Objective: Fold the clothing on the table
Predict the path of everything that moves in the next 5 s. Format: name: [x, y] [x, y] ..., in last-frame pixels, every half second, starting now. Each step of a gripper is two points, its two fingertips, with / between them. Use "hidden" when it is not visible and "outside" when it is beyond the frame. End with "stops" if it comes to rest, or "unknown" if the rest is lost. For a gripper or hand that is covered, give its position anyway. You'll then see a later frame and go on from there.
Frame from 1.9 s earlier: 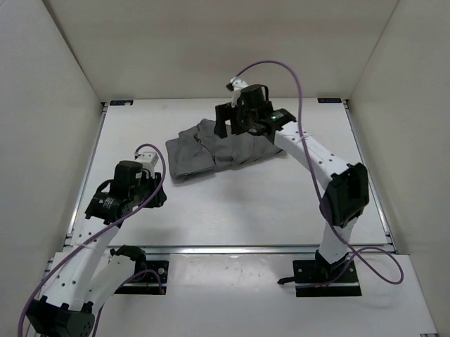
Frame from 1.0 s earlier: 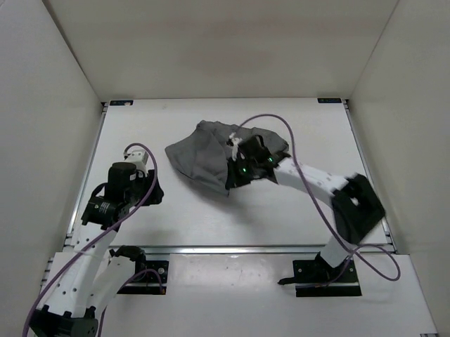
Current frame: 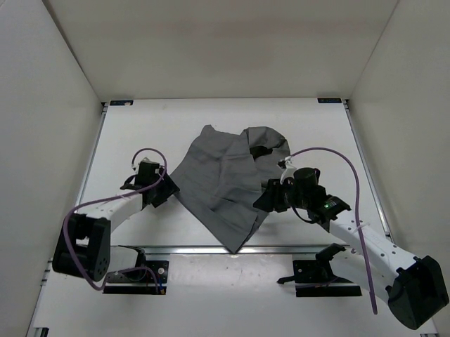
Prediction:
gray pleated skirt: [229, 180] [229, 179] [208, 180] [207, 180] [208, 181] [210, 186] [214, 202] [213, 203] [213, 203] [214, 203] [208, 145]
robot's left gripper: [166, 198]/[179, 188] [171, 179]/[171, 179] [147, 174]/[147, 174] [149, 177]/[149, 177] [150, 176]/[150, 176] [152, 177]/[152, 177] [159, 170]/[159, 170] [161, 170]/[161, 170] [161, 171]/[161, 171] [162, 171]/[162, 171] [153, 118]/[153, 118]
robot's right gripper: [254, 204]/[260, 203] [254, 191]/[261, 189] [214, 125]/[225, 122] [206, 134]/[217, 129] [209, 137]/[220, 135] [222, 145]/[222, 145] [249, 166]/[255, 165] [232, 143]/[242, 142] [226, 145]/[236, 143] [235, 149]/[236, 148] [250, 101]/[251, 100]

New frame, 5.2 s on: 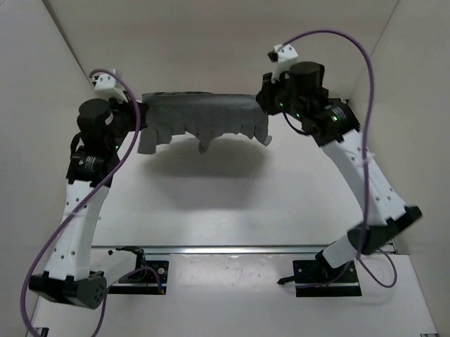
gray pleated skirt: [205, 117] [215, 148] [217, 154] [220, 160] [221, 163] [221, 163] [222, 166] [222, 172] [223, 176] [225, 185] [225, 181]
robot's left gripper: [143, 104]/[143, 104] [155, 103]/[155, 103] [165, 81]/[165, 81] [160, 179]/[175, 175] [168, 207]/[183, 202] [176, 206]/[187, 199] [179, 203]/[179, 203] [177, 212]/[177, 212] [175, 210]/[175, 210] [174, 204]/[174, 204] [176, 167]/[176, 167]
robot's right gripper: [260, 97]/[261, 97] [273, 97]/[273, 97] [269, 74]/[270, 73] [265, 178]/[270, 177] [269, 197]/[279, 197] [267, 205]/[276, 207] [275, 207]/[275, 208] [276, 214]/[276, 214] [284, 207]/[284, 207] [290, 214]/[290, 214] [281, 174]/[281, 174]

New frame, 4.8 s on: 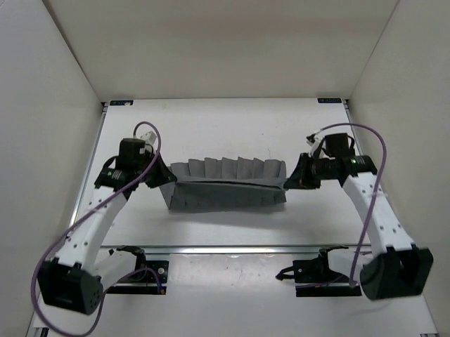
gray pleated skirt: [225, 183] [224, 178] [224, 178] [225, 178] [230, 178] [249, 174] [238, 171] [229, 172] stops
robot's left gripper: [175, 178]/[175, 178] [167, 148]/[180, 142] [164, 190]/[178, 183] [167, 203]/[178, 195] [175, 197]/[175, 197] [202, 193]/[202, 193] [209, 191]/[209, 191] [208, 191]/[208, 191] [202, 190]/[205, 187] [196, 194]/[203, 188] [168, 189]/[184, 178]
robot's right gripper: [286, 186]/[286, 186] [275, 150]/[282, 153] [285, 180]/[295, 186] [276, 192]/[286, 201] [278, 198]/[278, 198] [306, 176]/[306, 177] [249, 155]/[249, 155] [213, 175]/[214, 175] [204, 183]/[208, 182] [210, 180]/[210, 180] [208, 183]/[209, 183]

